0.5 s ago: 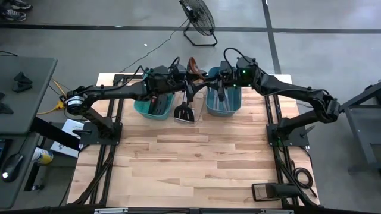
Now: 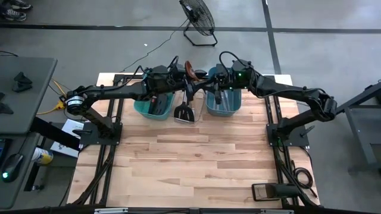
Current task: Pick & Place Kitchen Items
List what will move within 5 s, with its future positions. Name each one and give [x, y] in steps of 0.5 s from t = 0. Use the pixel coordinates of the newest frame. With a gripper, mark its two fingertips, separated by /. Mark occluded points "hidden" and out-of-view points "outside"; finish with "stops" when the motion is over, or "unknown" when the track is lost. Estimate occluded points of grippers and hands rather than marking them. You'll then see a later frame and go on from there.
brown wooden spoon: [193, 74] [193, 75] [193, 75] [191, 78] [192, 82] [193, 86] [193, 90] [194, 92] [194, 96] stops
robot's left gripper: [203, 73]/[207, 81] [203, 75]/[205, 78] [204, 76]/[204, 77] [199, 79]/[199, 80] [195, 83]/[196, 83] [197, 88]/[198, 88] [197, 93]/[197, 93] [196, 94]/[197, 94] [195, 98]/[197, 99] [193, 99]/[195, 100] [191, 88]/[192, 90]
robot's right gripper: [200, 85]/[200, 84] [200, 85]/[200, 84] [200, 85]/[200, 84] [206, 89]/[208, 82] [214, 83]/[218, 77] [216, 85]/[219, 79] [216, 85]/[220, 79] [217, 85]/[221, 79] [217, 85]/[221, 79] [218, 87]/[222, 81] [220, 88]/[225, 82]

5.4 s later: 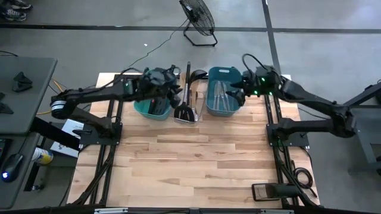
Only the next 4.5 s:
robot's left gripper: [181, 85]/[182, 87] [160, 94]/[161, 96] [153, 99]/[153, 100] [150, 99]/[150, 100] [145, 100]/[146, 102] [147, 102]/[148, 104] [147, 103]/[148, 105] [150, 115]/[150, 118] [151, 119]/[151, 122] [151, 119]/[151, 122]
robot's right gripper: [225, 92]/[229, 86] [232, 100]/[232, 94] [231, 106]/[231, 101] [236, 107]/[235, 103] [239, 110]/[239, 105] [240, 112]/[240, 107] [239, 115]/[239, 108] stops

